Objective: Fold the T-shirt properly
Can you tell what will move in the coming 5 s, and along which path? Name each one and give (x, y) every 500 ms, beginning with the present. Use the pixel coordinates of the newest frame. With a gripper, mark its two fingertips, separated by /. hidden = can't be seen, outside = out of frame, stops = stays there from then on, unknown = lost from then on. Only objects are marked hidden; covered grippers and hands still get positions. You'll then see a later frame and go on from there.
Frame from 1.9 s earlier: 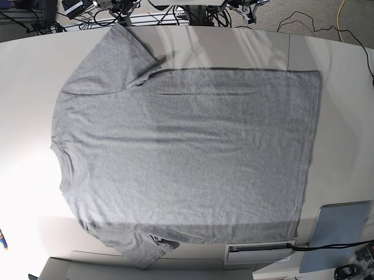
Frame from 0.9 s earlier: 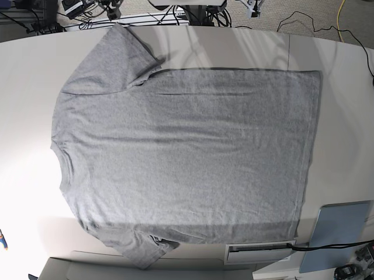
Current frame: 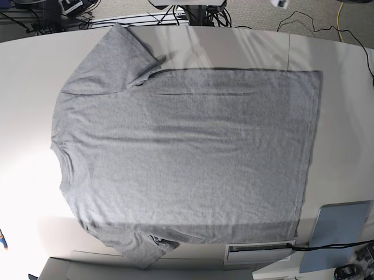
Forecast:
robot's left gripper: outside (301, 30)/(294, 24) (318, 80)/(306, 65) (314, 91)/(306, 76) (310, 84)/(307, 79) (305, 82)/(304, 80) stops
robot's right gripper: outside (65, 6)/(56, 15) (56, 48)/(42, 62) (55, 58)/(41, 72) (57, 61)/(43, 75) (70, 65)/(61, 81) (87, 51)/(82, 68) (90, 58)/(84, 75) (90, 53)/(84, 69) (101, 72)/(96, 87) (89, 80)/(89, 82)

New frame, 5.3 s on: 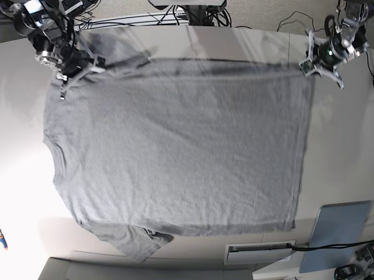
grey T-shirt: (172, 142) (174, 129) (175, 120) (175, 128) (175, 137) (175, 142) (175, 144) stops
robot's left gripper: (304, 71)/(303, 70) (319, 60)/(319, 58) (322, 45)/(321, 43) (328, 78)/(327, 77) (321, 94)/(320, 93) (303, 103)/(302, 102) (314, 127)/(313, 126) (314, 127)/(313, 126) (321, 133)/(310, 126) (301, 117)/(301, 117) (289, 108)/(288, 108)
robot's right gripper: (79, 73)/(79, 75) (78, 52)/(77, 54) (76, 43)/(76, 44) (75, 89)/(74, 91) (84, 104)/(83, 105) (89, 125)/(88, 127) (85, 121)/(84, 123) (87, 123)/(86, 125) (88, 132)/(82, 143) (63, 128)/(63, 129) (71, 103)/(71, 103)

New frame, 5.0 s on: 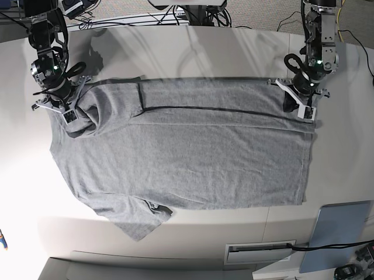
grey T-shirt: (175, 146) (177, 127) (180, 108) (181, 104) stops
robot's left gripper: (289, 108)/(288, 108) (296, 76)/(296, 76) (300, 61)/(300, 61) (305, 72)/(304, 72) (329, 132)/(316, 131) (319, 162)/(306, 163) (312, 162)/(301, 163) (305, 161)/(304, 161) (305, 160)/(304, 160) (305, 160)/(304, 160) (308, 158)/(307, 158)
robot's right gripper: (71, 103)/(71, 103) (71, 78)/(71, 78) (68, 57)/(67, 57) (52, 78)/(51, 78) (62, 123)/(47, 127) (73, 131)/(59, 134) (73, 135)/(59, 138) (67, 164)/(54, 166) (102, 173)/(89, 177) (103, 172)/(102, 172) (81, 170)/(80, 171)

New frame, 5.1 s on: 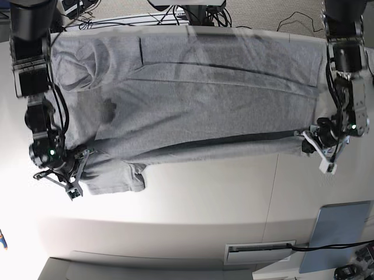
grey T-shirt: (180, 101) (184, 88) (183, 78) (182, 75) (182, 73) (181, 72) (180, 70) stops
robot's left gripper: (307, 152)/(306, 152) (322, 130)/(321, 130) (324, 100)/(322, 100) (323, 95)/(322, 95) (323, 94)/(322, 94) (321, 95)/(320, 95) (320, 89)/(319, 89) (320, 80)/(319, 80) (332, 84)/(314, 81) (326, 88)/(309, 87) (320, 83)/(304, 83)
robot's right gripper: (77, 170)/(77, 170) (69, 132)/(69, 132) (68, 93)/(67, 93) (64, 75)/(64, 75) (64, 67)/(63, 68) (62, 65)/(61, 66) (60, 65)/(60, 65) (60, 65)/(60, 65) (60, 65)/(59, 65) (60, 65)/(59, 65) (64, 62)/(60, 65)

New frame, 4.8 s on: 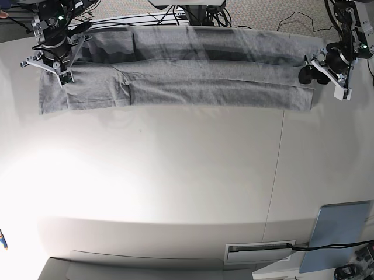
grey T-shirt: (179, 69) (179, 69) (179, 69) (188, 69) (200, 70) (190, 70) (178, 69) (174, 69) stops
robot's left gripper: (320, 83)/(304, 83) (320, 83)/(304, 83) (317, 82)/(302, 81) (310, 80)/(307, 80) (338, 95)/(335, 95) (274, 84)/(270, 83) (223, 81)/(220, 80) (215, 86)/(199, 78) (222, 90)/(204, 80) (238, 96)/(220, 87) (230, 95)/(213, 85)
robot's right gripper: (60, 65)/(59, 65) (68, 60)/(56, 66) (70, 67)/(59, 73) (71, 69)/(59, 75) (69, 82)/(57, 87) (67, 88)/(55, 93) (67, 88)/(55, 93) (67, 88)/(55, 93) (65, 89)/(52, 93) (59, 73)/(47, 76) (70, 68)/(55, 70)

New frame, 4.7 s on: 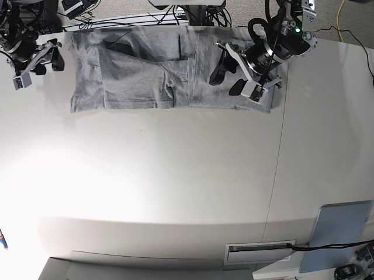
grey T-shirt: (174, 69) (174, 69) (174, 69) (159, 71) (134, 74) (151, 73) (164, 72) (177, 71) (182, 70) stops
robot's left gripper: (232, 95)/(214, 85) (227, 93)/(210, 83) (227, 93)/(210, 83) (229, 93)/(211, 83) (246, 97)/(228, 89) (243, 92)/(227, 85) (240, 91)/(224, 84) stops
robot's right gripper: (65, 65)/(49, 69) (76, 69)/(62, 69) (105, 67)/(92, 68) (97, 68)/(95, 68) (59, 88)/(56, 88) (135, 86)/(133, 87) (204, 81)/(201, 83) (217, 75)/(214, 77) (224, 67)/(222, 69) (223, 66)/(221, 69) (221, 66)/(218, 70)

